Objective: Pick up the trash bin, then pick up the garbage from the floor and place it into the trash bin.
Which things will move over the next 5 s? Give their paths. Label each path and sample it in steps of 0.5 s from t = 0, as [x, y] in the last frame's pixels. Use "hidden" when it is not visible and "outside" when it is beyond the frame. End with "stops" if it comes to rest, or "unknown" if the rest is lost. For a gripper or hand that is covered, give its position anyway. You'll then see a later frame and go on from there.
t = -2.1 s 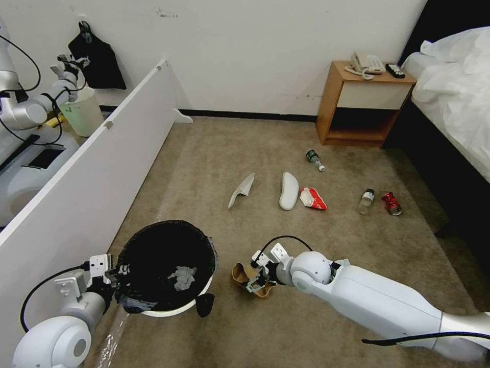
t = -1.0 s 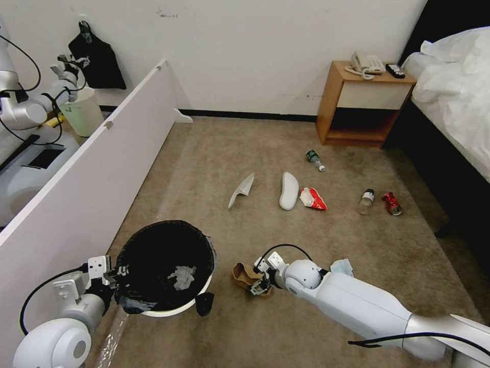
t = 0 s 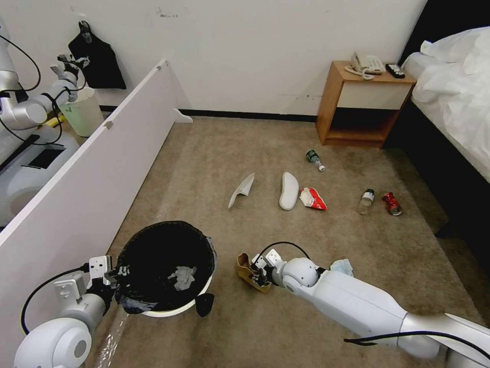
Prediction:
white trash bin with black liner: [166, 269] [169, 270] [173, 272] [179, 275] [189, 279] [199, 280] [198, 278] [194, 274] [192, 273] stops
brown paper bag: [253, 273] [259, 270] [263, 259] [268, 217] [270, 169] [223, 141] [161, 153] [162, 192] [176, 221] [183, 244] [190, 264]
robot's left gripper: [126, 264] [128, 263] [134, 266] [139, 267] [152, 267] [166, 266] [160, 267] [155, 264] [154, 263] stops
robot's right gripper: [254, 273] [256, 273] [263, 257] [272, 214] [276, 169] [222, 144] [167, 163] [169, 206] [188, 227] [194, 237] [195, 249]

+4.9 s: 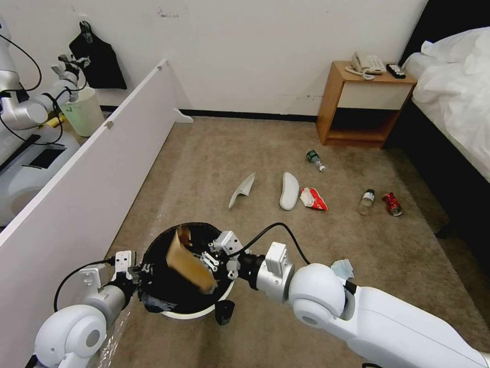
white trash bin with black liner: [189, 271] [190, 273] [191, 274] [192, 278] [196, 270] [196, 267] [196, 264] stops
brown paper bag: [189, 261] [192, 275] [195, 289] [197, 292] [203, 283] [202, 279] [201, 275] stops
light blue face mask: [341, 271] [341, 271] [341, 271] hidden [341, 271] [341, 271] [341, 271] [341, 271] [337, 269] [332, 267] [328, 265]
robot's left gripper: [151, 262] [151, 261] [152, 266] [153, 271] [157, 262] [153, 258] [155, 252] stops
robot's right gripper: [195, 248] [196, 253] [205, 231] [250, 216] [336, 192] [379, 187] [402, 210] [408, 224] [412, 230] [414, 235] [408, 233]

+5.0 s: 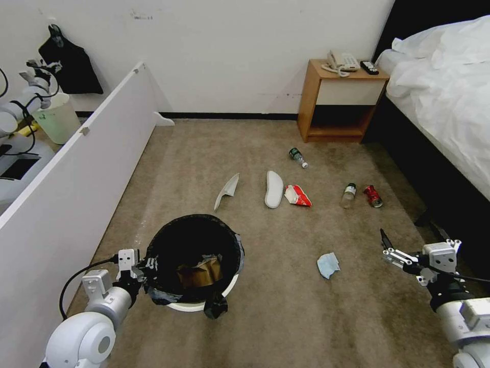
light blue face mask: [328, 265] [328, 266] [330, 272] [332, 281] [334, 286] [335, 290] [336, 293] [338, 298] stops
robot's right gripper: [408, 233] [400, 225] [396, 227] [398, 230] [396, 231] [395, 232] [394, 233] [389, 237] [366, 249] [355, 280] [361, 300]

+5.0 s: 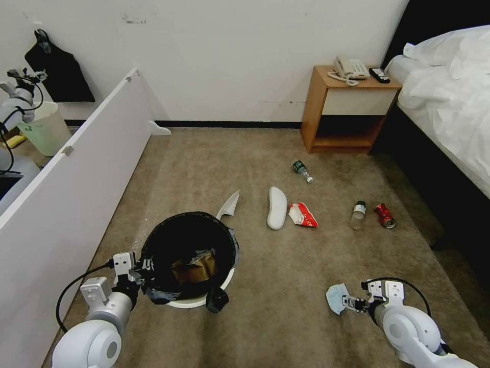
white trash bin with black liner: [190, 259] [189, 259] [187, 260] [187, 260] [188, 260] [188, 261] [188, 261] [188, 260] [190, 262] [198, 268] [213, 272]
brown paper bag: [194, 269] [192, 269] [191, 270] [191, 270] [192, 270] [192, 270] [192, 270] [192, 270] [194, 271] [201, 279] [214, 286]
light blue face mask: [338, 298] [338, 298] [338, 298] [338, 298] [338, 298] [338, 298] [338, 298] [338, 298] [343, 287] [344, 253] [331, 222]
robot's left gripper: [150, 255] [150, 256] [147, 256] [147, 256] [148, 256] [149, 256] [147, 256] [148, 256] [151, 257] [159, 261] [174, 265]
robot's right gripper: [361, 300] [348, 301] [330, 299] [324, 294] [337, 297] [340, 292] [334, 292] [336, 292] [340, 283] [343, 246] [328, 209]

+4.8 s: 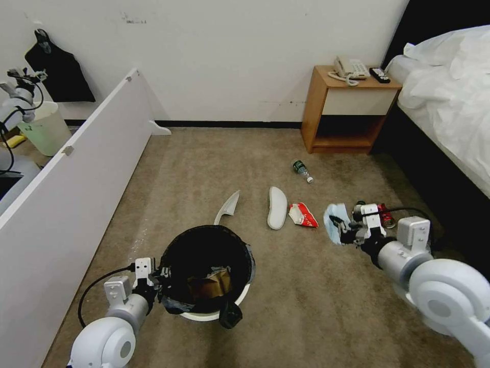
white trash bin with black liner: [207, 272] [222, 273] [237, 274] [251, 274] [266, 274] [276, 276] [274, 275] [274, 275] [275, 273] [273, 270] [263, 260]
brown paper bag: [209, 285] [222, 286] [235, 287] [249, 289] [263, 290] [276, 291] [276, 291] [276, 290] [277, 290] [278, 286] [270, 273]
light blue face mask: [338, 224] [321, 220] [303, 215] [297, 223] [290, 232] [284, 242] [282, 251] [286, 250] [279, 264] [275, 264] [271, 253]
robot's left gripper: [168, 264] [182, 265] [198, 260] [218, 256] [225, 260] [236, 260] [233, 259] [233, 259] [234, 263] [233, 261] [206, 263]
robot's right gripper: [335, 219] [317, 205] [300, 215] [295, 224] [288, 231] [282, 242] [279, 249] [282, 252] [282, 255] [279, 252] [302, 218]

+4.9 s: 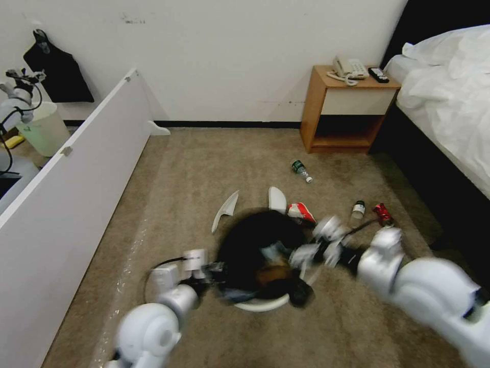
white trash bin with black liner: [266, 260] [249, 261] [232, 262] [218, 261] [208, 255] [200, 250] [195, 245] [193, 242] stops
brown paper bag: [273, 273] [255, 274] [237, 274] [222, 272] [214, 267] [207, 262] [202, 257] [200, 254] stops
light blue face mask: [275, 252] [257, 255] [240, 258] [226, 258] [217, 252] [210, 246] [205, 241] [203, 238] stops
robot's left gripper: [215, 262] [182, 259] [184, 259] [180, 256] [171, 252] [159, 248] [153, 243] [149, 240] stops
robot's right gripper: [298, 227] [332, 199] [340, 195] [349, 187] [356, 184] [361, 185] [364, 188] [363, 191] [362, 193] stops

